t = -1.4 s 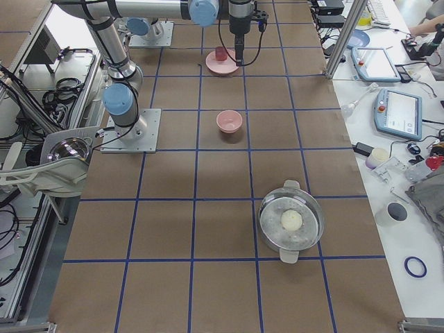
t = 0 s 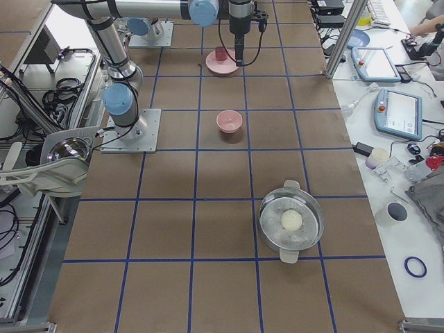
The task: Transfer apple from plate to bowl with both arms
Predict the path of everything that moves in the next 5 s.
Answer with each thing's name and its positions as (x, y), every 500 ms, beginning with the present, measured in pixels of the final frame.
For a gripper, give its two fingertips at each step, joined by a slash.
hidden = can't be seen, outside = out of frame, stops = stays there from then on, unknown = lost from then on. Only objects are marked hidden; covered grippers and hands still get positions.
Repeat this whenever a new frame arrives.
red apple: (221, 53) (221, 53) (221, 53) (221, 53) (221, 53) (221, 53) (221, 53) (221, 53) (224, 50) (228, 47) (233, 42)
left gripper: outside outside outside outside outside outside outside (224, 54)/(224, 48) (227, 52)/(227, 47) (231, 50)/(231, 45) (236, 45)/(236, 40)
right gripper: (239, 66)/(239, 60) (239, 66)/(239, 60) (240, 67)/(239, 61) (240, 69)/(239, 63) (241, 71)/(240, 65) (241, 85)/(240, 79) (242, 110)/(240, 104) (242, 134)/(240, 128) (239, 133)/(238, 128) (237, 133)/(235, 129) (235, 126)/(234, 123)

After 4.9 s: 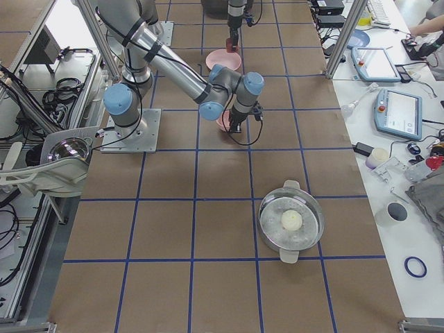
red apple: (231, 45) (239, 32) (239, 32) hidden hidden hidden hidden (229, 84) stops
pink bowl: (229, 121) (232, 94) (230, 86) stops
left gripper: (234, 49)/(234, 44) (242, 35)/(242, 31) (243, 35)/(243, 30) (240, 46)/(240, 41) (235, 60)/(235, 55) (232, 72)/(232, 67) (232, 80)/(232, 74) (231, 86)/(231, 80) (234, 61)/(234, 56) outside outside
right gripper: (234, 133)/(234, 129) (237, 108)/(236, 105) (233, 94)/(233, 90) (235, 97)/(235, 93) (239, 106)/(239, 100) (242, 112)/(242, 106) (240, 114)/(241, 108) (239, 117)/(239, 110) (239, 112)/(240, 105) (243, 90)/(243, 84) (239, 73)/(239, 67)

